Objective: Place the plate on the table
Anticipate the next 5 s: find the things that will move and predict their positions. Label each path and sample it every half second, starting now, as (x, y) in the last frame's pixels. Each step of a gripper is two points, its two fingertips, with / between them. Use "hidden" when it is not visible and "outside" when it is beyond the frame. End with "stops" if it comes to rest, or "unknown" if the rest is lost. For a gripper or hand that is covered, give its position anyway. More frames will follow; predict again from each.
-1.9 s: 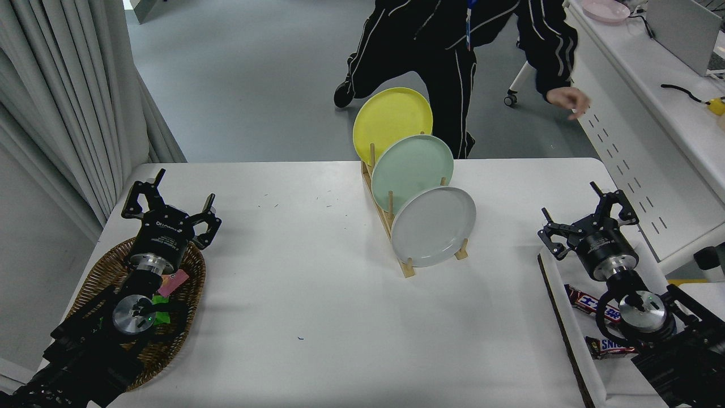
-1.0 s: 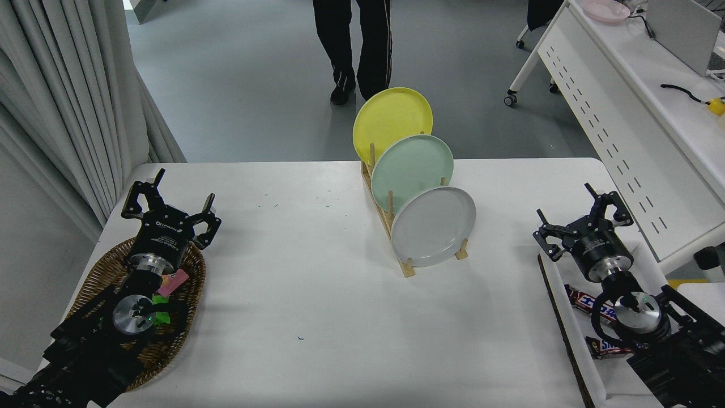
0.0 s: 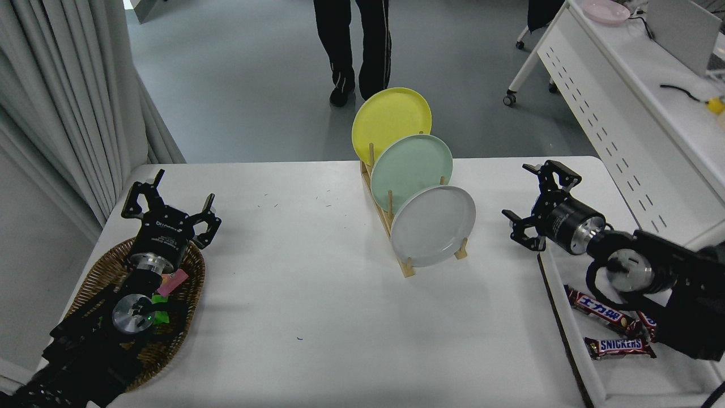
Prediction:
robot's right gripper: (527, 167)/(508, 208) (495, 179)/(494, 225) (475, 163)/(472, 211) (466, 151)/(460, 198) (458, 153)/(452, 195) (444, 164)/(442, 196) (443, 166)/(442, 187) (444, 172)/(444, 185) (444, 176)/(444, 182) (446, 179)/(446, 179) (450, 170)/(450, 170)

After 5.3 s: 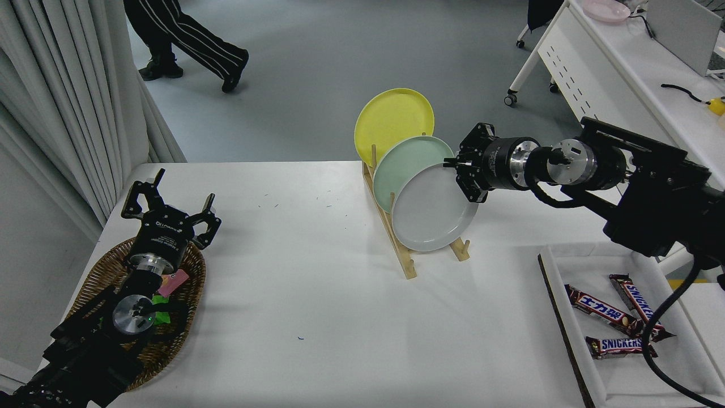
grey plate: (435, 206) (416, 188) (388, 245) (386, 314) (390, 336) (400, 346) (401, 348) (393, 351) stops
robot's right gripper: (451, 157)/(451, 157) (440, 136)/(440, 136) (421, 202)/(421, 202) (425, 275)/(425, 275) (433, 311)/(433, 311) (444, 319)/(444, 319) (439, 325)/(439, 325) (434, 328)/(434, 328) (451, 310)/(423, 332) (427, 264)/(402, 293) (387, 178)/(362, 218)

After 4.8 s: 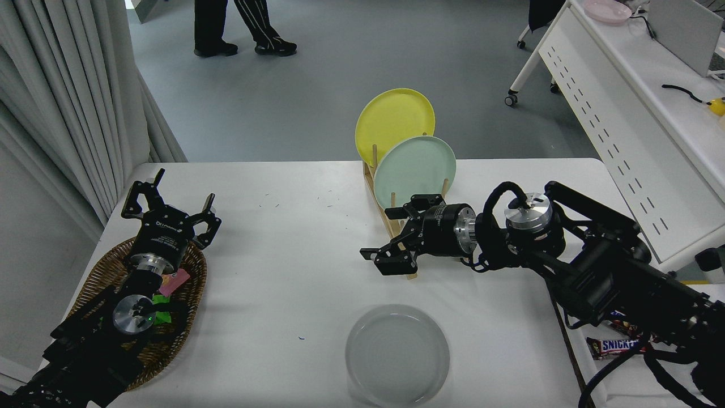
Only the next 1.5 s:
robot's right gripper: (387, 213)/(363, 249) (427, 132)/(394, 171) (509, 124)/(465, 155) (546, 166)/(502, 194)

